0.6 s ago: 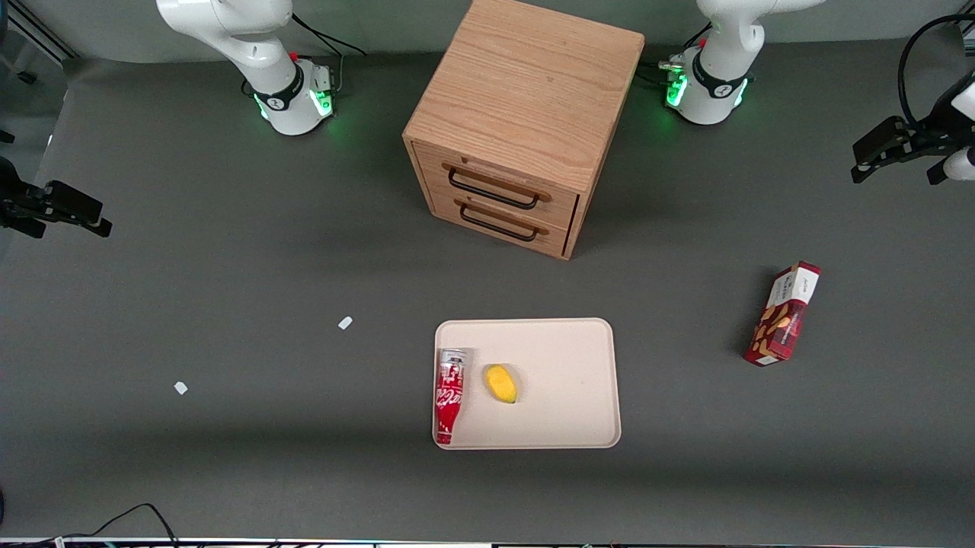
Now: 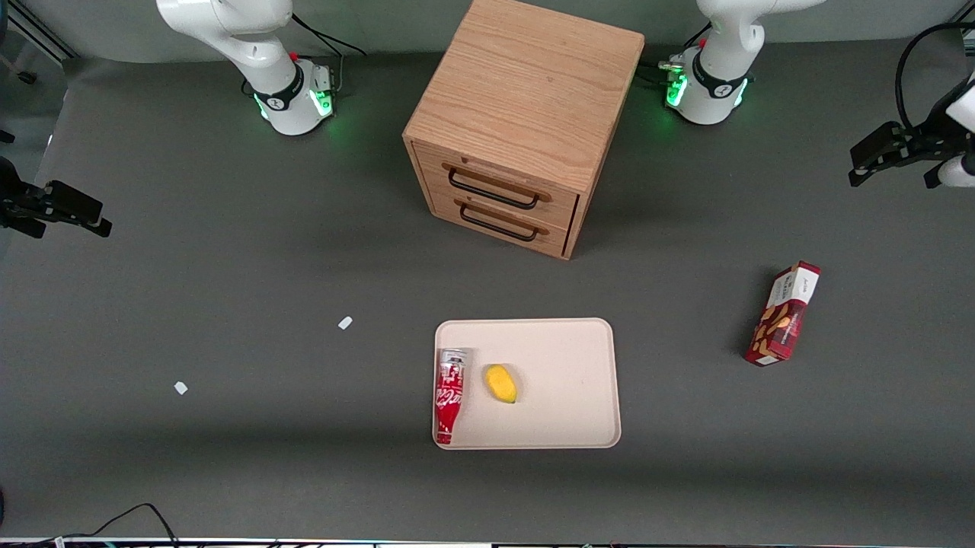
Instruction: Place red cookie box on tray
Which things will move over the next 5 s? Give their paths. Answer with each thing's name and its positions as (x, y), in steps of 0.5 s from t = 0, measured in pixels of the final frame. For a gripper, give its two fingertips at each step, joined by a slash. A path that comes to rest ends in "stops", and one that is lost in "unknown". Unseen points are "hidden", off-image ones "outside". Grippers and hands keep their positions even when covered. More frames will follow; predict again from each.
red cookie box: (783, 314) (783, 314) (783, 314) (783, 314) (783, 314) (782, 314) (809, 315) (755, 315) (697, 315) (660, 336) (625, 359)
gripper: (852, 183)/(922, 184) (843, 228)/(909, 238) (810, 283)/(864, 301) (775, 300)/(819, 319) (769, 305)/(801, 319) (781, 312)/(787, 314) (810, 313)/(816, 315) (785, 300)/(792, 301) (696, 309)/(703, 310) (624, 356)/(629, 356) (602, 367)/(607, 367)

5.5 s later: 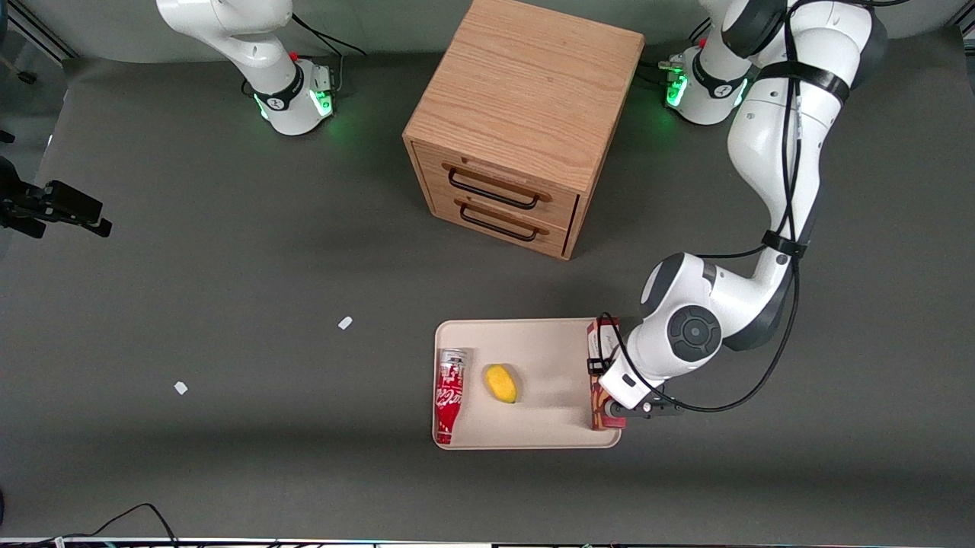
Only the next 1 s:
gripper: (599, 373)/(615, 372) (587, 381)/(630, 376) (681, 345)/(736, 341)

